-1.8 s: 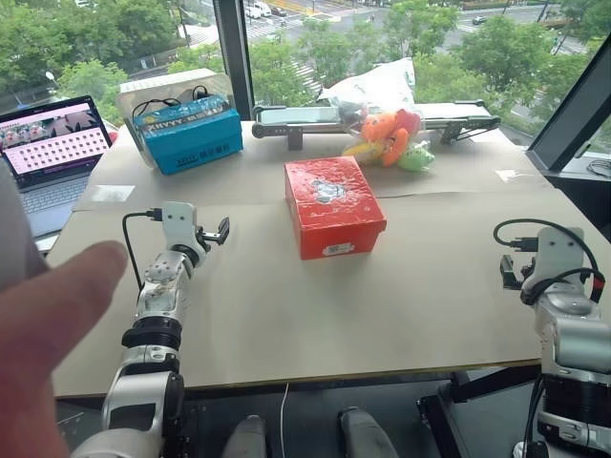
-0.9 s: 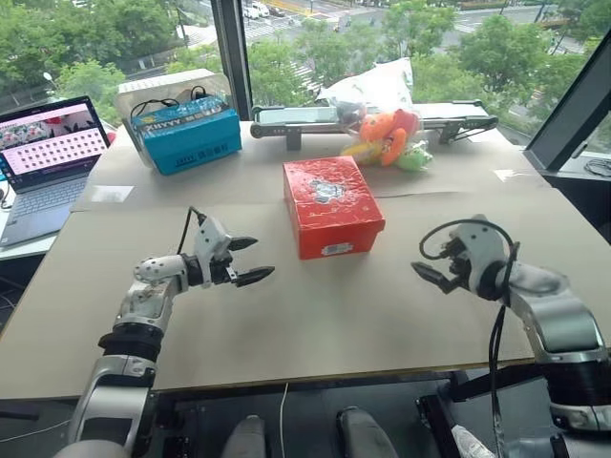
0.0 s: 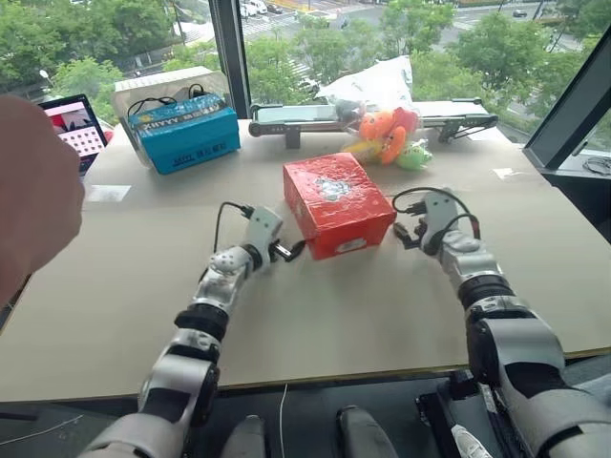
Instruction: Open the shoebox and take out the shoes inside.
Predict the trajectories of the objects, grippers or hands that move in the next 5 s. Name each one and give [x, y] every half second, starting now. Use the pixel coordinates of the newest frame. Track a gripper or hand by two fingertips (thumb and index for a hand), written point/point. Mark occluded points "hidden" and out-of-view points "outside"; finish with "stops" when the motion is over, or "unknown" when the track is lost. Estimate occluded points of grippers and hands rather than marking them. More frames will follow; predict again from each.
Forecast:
red shoebox with hinged lid: [337, 205] [335, 205] [333, 203] [325, 202] [315, 212] [306, 222] [303, 238] [303, 247] stops
left gripper: [305, 240]/[276, 222] [280, 235]/[247, 220] [298, 240]/[266, 225] [300, 241]/[273, 229] [286, 250]/[266, 240] [272, 259]/[260, 251] [262, 269]/[254, 261] [255, 261]/[250, 255] [236, 257]/[229, 239] [222, 275]/[216, 244] [217, 293]/[213, 257]
right gripper: [393, 223]/[421, 208] [406, 236]/[415, 224] [391, 225]/[400, 212] [375, 225]/[382, 213] [362, 240]/[368, 231] [349, 256]/[353, 249] [342, 280]/[347, 274] [356, 284]/[361, 279] [385, 265]/[390, 261] [381, 272]/[386, 268] [349, 278]/[352, 275]
human hand on the left: [80, 219]/[24, 103] [75, 243]/[19, 132] [34, 237]/[7, 154] [3, 239]/[0, 177] outside outside outside outside outside outside outside

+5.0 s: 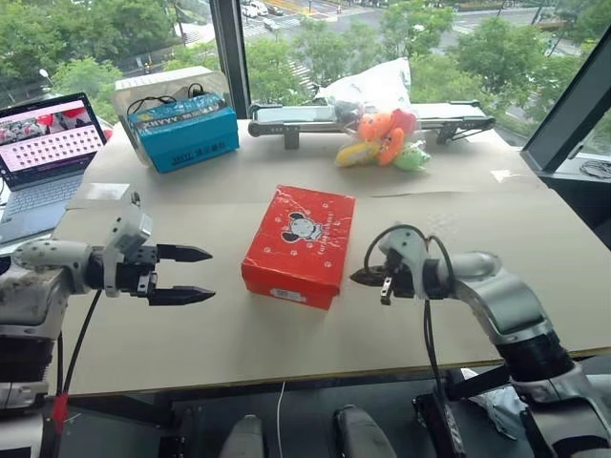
red shoebox with hinged lid: [303, 247] [299, 246] [293, 235] [271, 224] [265, 235] [264, 245] [264, 245] [269, 243] [271, 242] [273, 245] [270, 250]
left gripper: [217, 293]/[213, 257] [218, 292]/[213, 256] [212, 291]/[204, 255] [179, 286]/[168, 249] [183, 283]/[171, 246] [199, 277]/[188, 241] [211, 272]/[202, 235] [214, 270]/[204, 233] [218, 270]/[208, 234] stops
right gripper: [349, 278]/[352, 275] [343, 262]/[344, 259] [306, 207]/[306, 203] [232, 184]/[234, 181] [262, 188]/[265, 185] [296, 212]/[301, 206] [297, 247]/[306, 232] [305, 257]/[318, 234] [309, 259]/[322, 237] [310, 256]/[319, 242] [310, 253]/[317, 243]

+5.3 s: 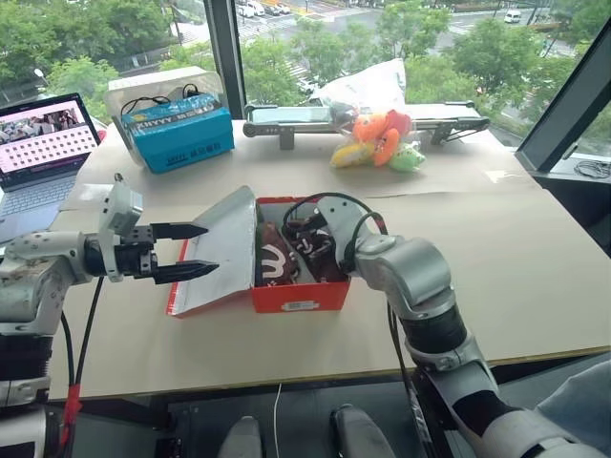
red shoebox with hinged lid: [267, 254] [269, 253] [271, 254] [273, 255] [280, 254] [269, 256] stops
small brown shoe: [320, 253] [323, 223] [318, 225] [316, 231] [379, 160] [403, 218] [411, 219] stops
small brown shoe: [275, 259] [284, 258] [283, 258] [282, 260] [290, 259] [280, 260] stops
left gripper: [220, 265]/[209, 230] [221, 263]/[210, 229] [223, 260]/[212, 225] [223, 259]/[213, 223] [225, 258]/[215, 222] [226, 259]/[217, 223] [227, 259]/[218, 223] [230, 258]/[221, 223] [232, 258]/[223, 223] [233, 263]/[225, 227] [234, 264]/[226, 229]
right gripper: [310, 251]/[317, 243] [316, 219]/[323, 210] [316, 222]/[321, 214] [316, 229]/[320, 221] [378, 162]/[381, 154] [406, 219]/[410, 210] [421, 211]/[427, 202] [369, 225]/[384, 211] [290, 260]/[316, 243] [284, 270]/[307, 256] [280, 268]/[301, 256]

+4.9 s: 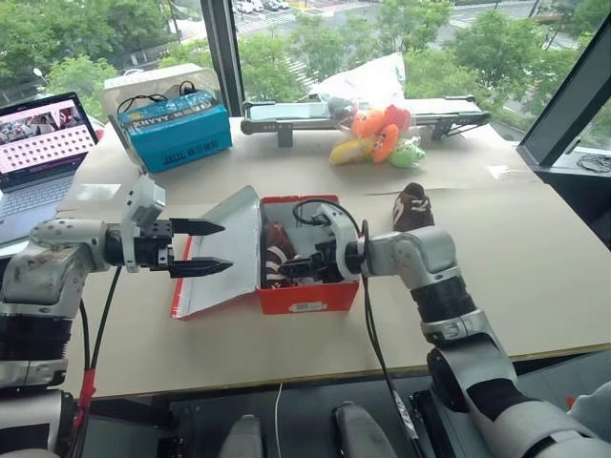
red shoebox with hinged lid: [269, 254] [272, 254] [277, 251] [283, 246] [289, 242] [282, 242] stops
small brown shoe: [280, 258] [284, 258] [318, 231] [361, 199] [405, 166] [481, 202] [458, 219] [456, 219] [453, 215] [459, 239] [461, 239]
left gripper: [234, 263]/[225, 229] [234, 264]/[226, 230] [235, 265]/[227, 230] [236, 265]/[229, 229] [238, 264]/[230, 229] [240, 267]/[232, 231] [240, 270]/[233, 235] [241, 272]/[233, 237] stops
right gripper: [278, 269]/[302, 256] [288, 264]/[296, 257] [322, 234]/[327, 228] [363, 199]/[367, 192] [404, 164]/[408, 156] [472, 204]/[478, 195] [452, 216]/[458, 208] [451, 211]/[459, 204] [431, 210]/[453, 198] [444, 228]/[460, 221] [468, 222]/[476, 195]

